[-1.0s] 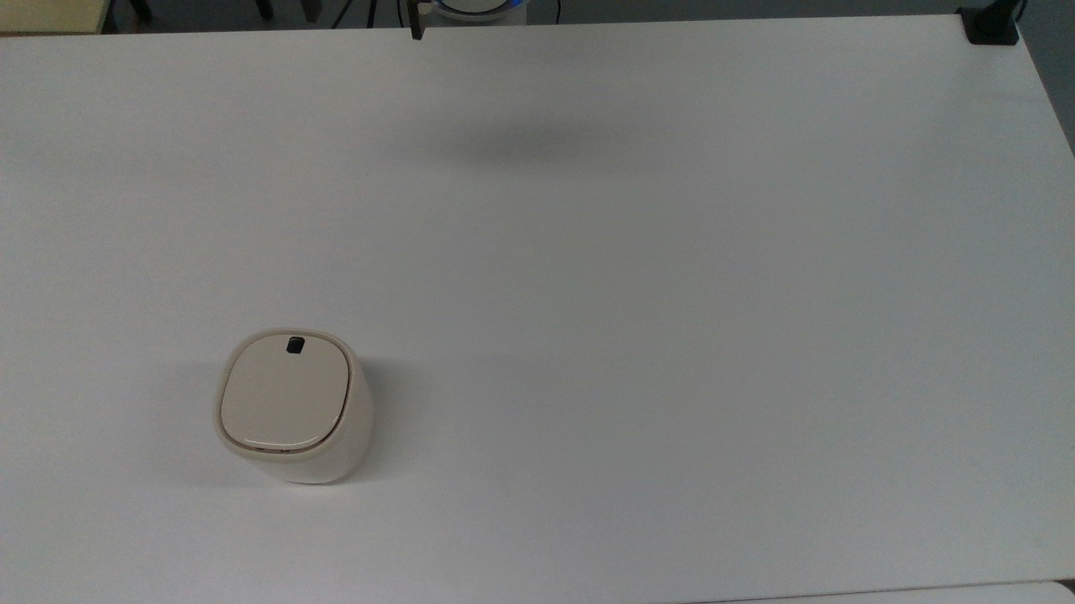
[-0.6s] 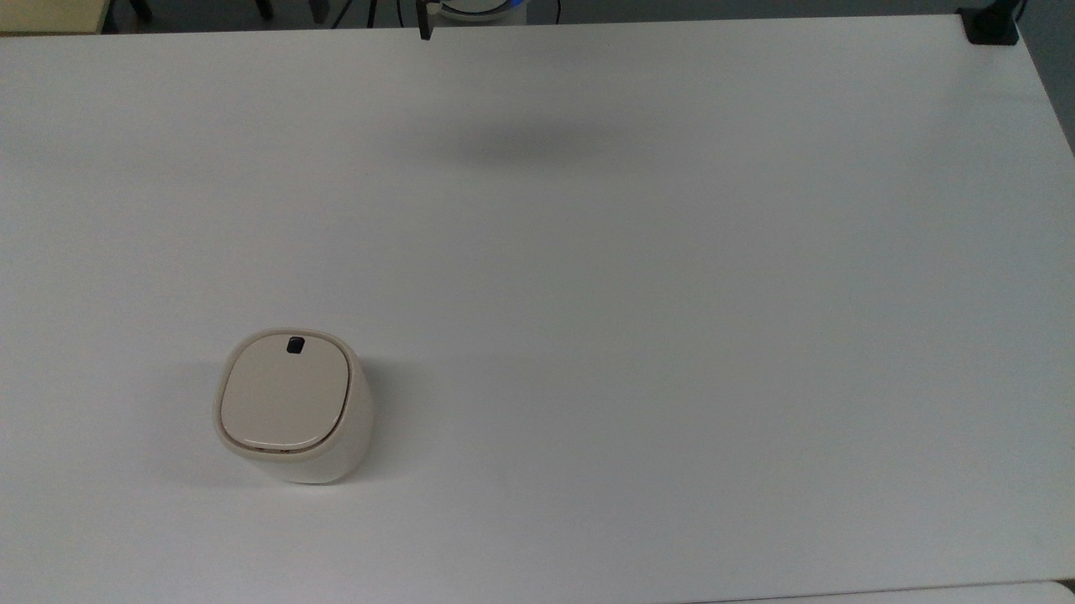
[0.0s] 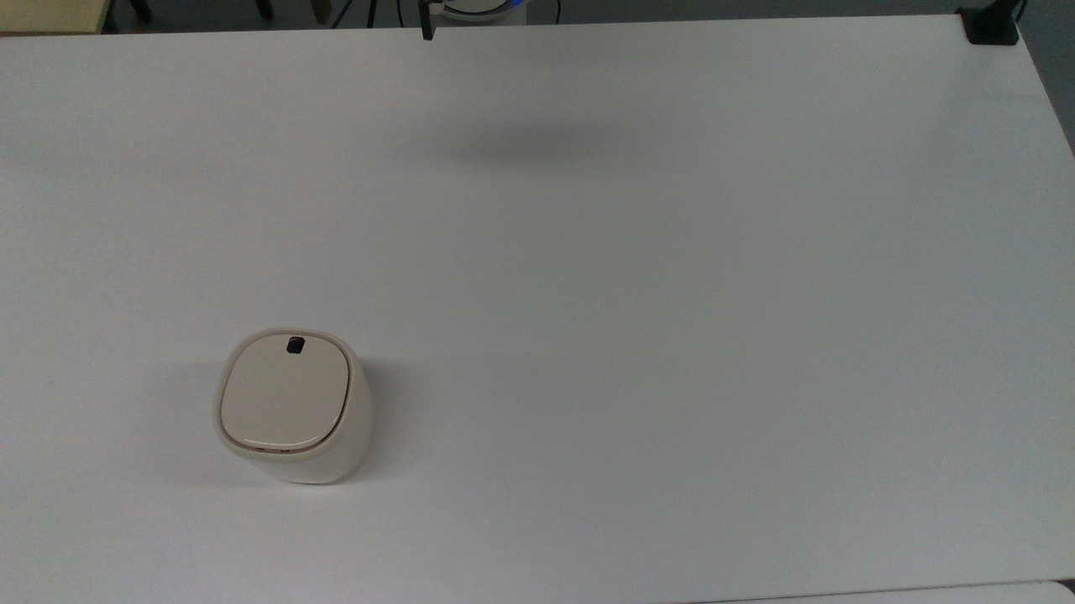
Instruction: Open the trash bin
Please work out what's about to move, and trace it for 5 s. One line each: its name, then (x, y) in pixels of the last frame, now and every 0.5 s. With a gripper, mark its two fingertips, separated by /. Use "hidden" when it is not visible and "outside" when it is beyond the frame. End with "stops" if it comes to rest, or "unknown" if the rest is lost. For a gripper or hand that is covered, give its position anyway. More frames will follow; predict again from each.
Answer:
gripper: (329, 24)/(424, 37) (329, 23)/(424, 38) (332, 38)/(421, 54) (358, 106)/(393, 113) (353, 206)/(363, 209) (306, 279)/(316, 283) (283, 329)/(292, 333) (292, 359)/(301, 363) stops

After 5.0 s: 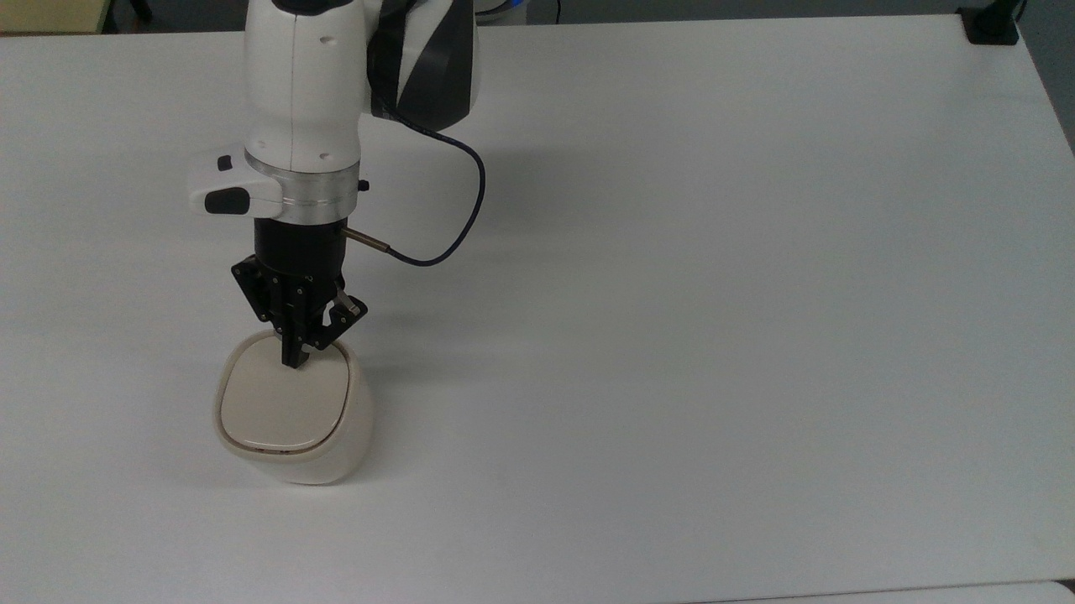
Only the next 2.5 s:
beige trash bin lid: (286, 394) (284, 395) (258, 415) stops
gripper: (293, 366)/(300, 370) (294, 365)/(300, 368) (268, 319)/(275, 323) (280, 204)/(292, 211) (346, 81)/(373, 92) (322, 39)/(413, 58)

